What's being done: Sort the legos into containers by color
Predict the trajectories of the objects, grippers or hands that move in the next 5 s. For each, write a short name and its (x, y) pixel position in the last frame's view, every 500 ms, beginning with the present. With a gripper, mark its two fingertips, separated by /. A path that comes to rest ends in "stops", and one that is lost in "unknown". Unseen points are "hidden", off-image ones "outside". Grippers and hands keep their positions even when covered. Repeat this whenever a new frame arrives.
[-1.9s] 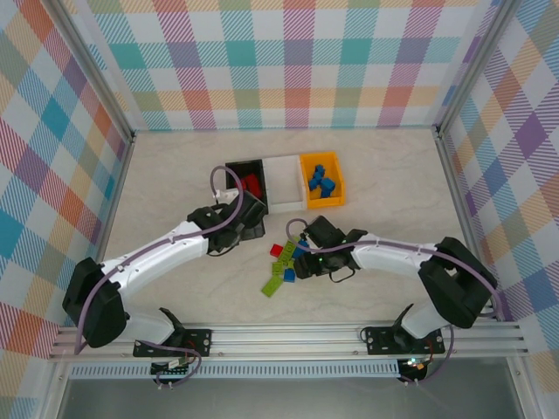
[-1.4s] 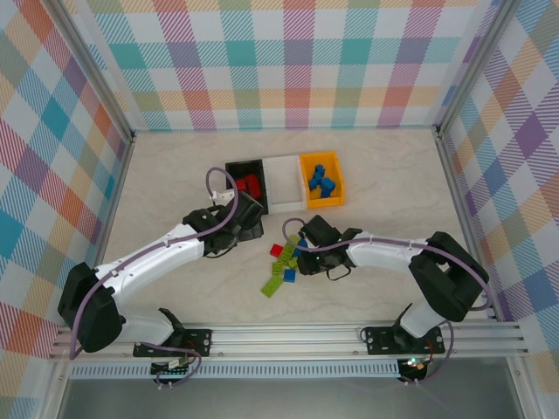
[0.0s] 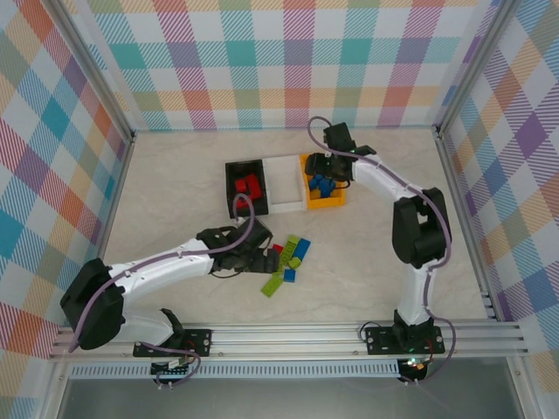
long green lego brick: (272, 285) hidden hidden hidden hidden hidden hidden hidden (290, 196) stops
robot's left gripper: (241, 260)/(272, 262) (259, 281)/(281, 291) (265, 283)/(275, 288) (263, 215)/(273, 216) (284, 180)/(294, 180) (267, 186)/(298, 185) (217, 233)/(250, 229) (209, 241)/(242, 236) (209, 241)/(242, 235) (216, 244)/(249, 239) (228, 252)/(260, 251)
robot's right gripper: (310, 169)/(328, 172) (317, 177)/(336, 180) (320, 173)/(339, 176) (326, 183)/(344, 187) (329, 199)/(348, 203) (298, 240)/(316, 237) (283, 284)/(302, 276) (282, 278)/(297, 272) (289, 274)/(299, 270) (310, 181)/(321, 180) (305, 168)/(323, 170)

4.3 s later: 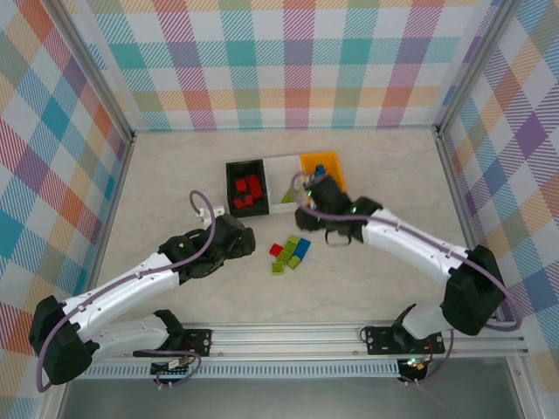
square green lego brick: (278, 269) (278, 269) (278, 269) hidden (270, 280) hidden hidden hidden hidden hidden hidden
robot's left gripper: (213, 242)/(246, 236) (222, 249)/(254, 246) (250, 261)/(280, 266) (263, 266)/(285, 272) (266, 263)/(282, 268) (261, 275)/(281, 284) (262, 284)/(273, 288) (268, 237)/(279, 240) (289, 178)/(299, 179) (284, 178)/(307, 180) (254, 187)/(288, 185)
robot's right gripper: (301, 218)/(311, 216) (309, 170)/(320, 171) (312, 174)/(332, 175) (317, 189)/(336, 190) (317, 188)/(336, 189) (317, 188)/(336, 189) (317, 188)/(336, 189) (326, 189)/(345, 192) (338, 197)/(357, 201) (315, 225)/(334, 225) (294, 258)/(311, 256)

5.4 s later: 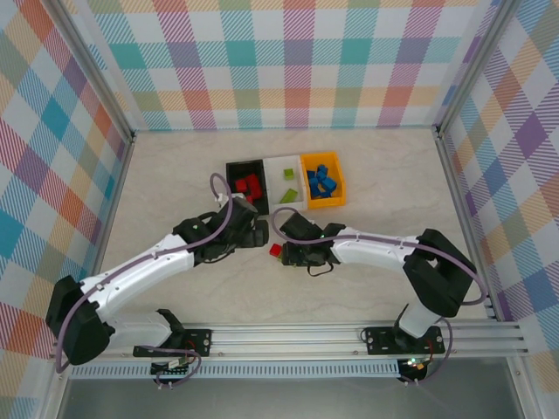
square green lego brick: hidden (298, 264) (304, 269) hidden hidden (282, 181) (278, 184) stops
robot's left gripper: (227, 231)/(260, 229) (219, 228)/(253, 224) (219, 228)/(253, 225) (218, 230)/(252, 227) (222, 246)/(254, 243) (243, 256)/(268, 255) (254, 251)/(276, 251) (230, 249)/(253, 248) (253, 242)/(280, 243) (251, 244)/(272, 245) (250, 245)/(271, 246)
robot's right gripper: (288, 257)/(305, 257) (293, 255)/(303, 255) (299, 264)/(316, 264) (301, 259)/(307, 259) (288, 165)/(295, 166) (278, 170)/(294, 171) (290, 166)/(307, 167) (294, 174)/(311, 175) (300, 174)/(318, 175) (305, 173)/(322, 175) (306, 173)/(324, 175)

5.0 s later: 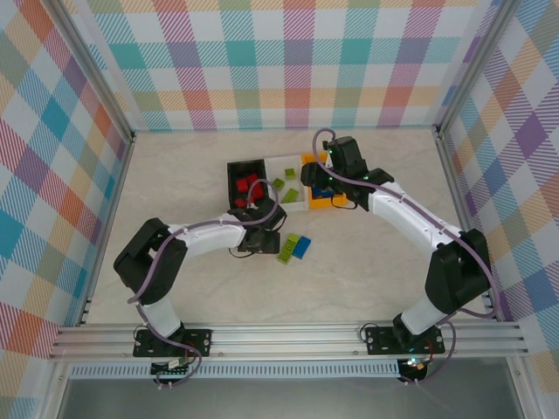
long blue lego brick: (301, 247) (301, 247) (301, 247) (301, 247) hidden hidden hidden (306, 247) (320, 227) hidden (321, 182)
square green lego brick: (289, 247) (289, 247) (289, 247) (289, 247) (289, 247) (288, 248) (287, 243) (285, 236) stops
robot's left gripper: (250, 245)/(271, 245) (254, 245)/(265, 246) (239, 184)/(250, 182) (239, 186)/(253, 184) (232, 191)/(264, 185) (221, 227)/(253, 221) (216, 225)/(249, 219) (216, 226)/(249, 219) (217, 232)/(250, 227) (232, 244)/(264, 241) (249, 255)/(278, 256)
robot's right gripper: (306, 173)/(324, 175) (309, 173)/(326, 176) (310, 181)/(327, 184) (313, 197)/(330, 199) (296, 238)/(314, 236) (297, 268)/(316, 262) (293, 258)/(314, 254) (295, 243)/(309, 240) (314, 230)/(323, 230) (315, 159)/(323, 160) (312, 170)/(331, 173)

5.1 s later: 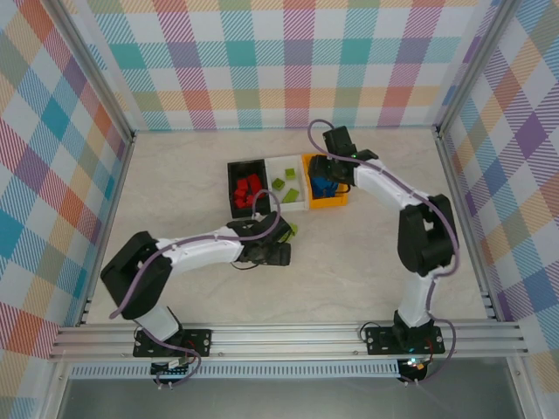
square green lego brick: hidden hidden (278, 251) (278, 251) hidden hidden hidden hidden hidden (280, 194) (280, 194)
robot's left gripper: (255, 254)/(283, 256) (273, 251)/(289, 254) (269, 228)/(282, 228) (265, 248)/(287, 253) (269, 253)/(284, 257) (267, 220)/(275, 221) (282, 181)/(293, 180) (264, 186)/(296, 184) (231, 230)/(263, 226) (219, 234)/(252, 230) (219, 234)/(252, 230)
robot's right gripper: (314, 170)/(333, 173) (321, 173)/(341, 176) (324, 184)/(343, 188) (325, 197)/(344, 201) (325, 196)/(344, 200) (323, 204)/(341, 206) (306, 235)/(323, 234) (288, 231)/(302, 230) (285, 228)/(297, 226) (287, 228)/(293, 227) (286, 230)/(302, 228)

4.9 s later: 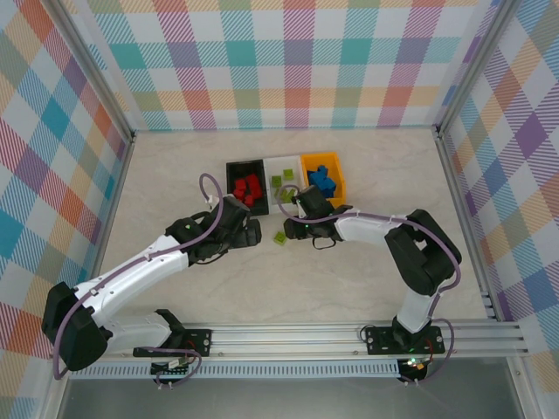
square green lego brick: (280, 238) (280, 238) (283, 246) (285, 251) (285, 251) (285, 251) hidden hidden hidden hidden hidden
robot's left gripper: (219, 234)/(252, 230) (218, 233)/(251, 228) (217, 234)/(250, 230) (218, 237)/(251, 233) (224, 243)/(256, 240) (243, 252)/(273, 252) (272, 249)/(296, 253) (279, 255)/(290, 258) (276, 239)/(286, 241) (286, 178)/(296, 178) (268, 182)/(298, 182)
robot's right gripper: (288, 230)/(298, 229) (280, 222)/(296, 220) (286, 227)/(299, 225) (289, 226)/(297, 225) (283, 186)/(291, 186) (279, 176)/(297, 176) (312, 193)/(331, 194) (320, 197)/(339, 198) (328, 197)/(347, 199) (332, 196)/(352, 199) (332, 195)/(356, 200)

